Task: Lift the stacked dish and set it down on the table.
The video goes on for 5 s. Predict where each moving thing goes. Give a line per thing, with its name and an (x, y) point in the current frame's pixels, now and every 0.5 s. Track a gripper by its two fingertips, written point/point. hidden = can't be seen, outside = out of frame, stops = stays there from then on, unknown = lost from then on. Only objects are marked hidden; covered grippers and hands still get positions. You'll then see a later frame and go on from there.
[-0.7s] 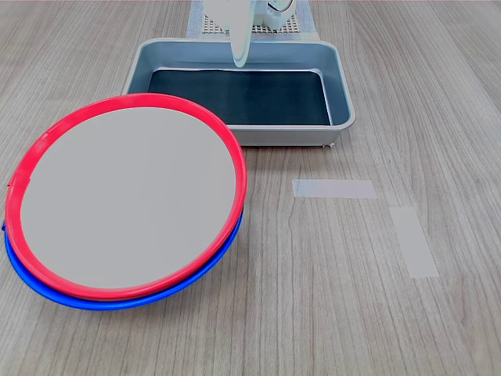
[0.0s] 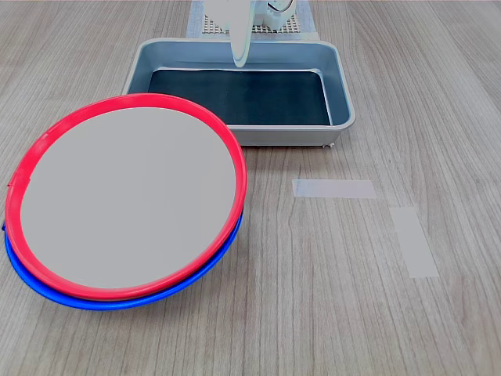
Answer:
red-rimmed white dish: (126, 197) (126, 197) (126, 197) (126, 197) (126, 197) (131, 191) (230, 171) (350, 178) (386, 217) stops
white robot gripper: (240, 67)/(238, 60) (240, 67)/(238, 60) (231, 64)/(229, 57) (189, 54)/(186, 42) (156, 102)/(150, 107) (152, 111)/(146, 118) (204, 89)/(202, 95) (283, 97)/(289, 103) (314, 142)/(331, 148) (293, 118)/(312, 124) outside

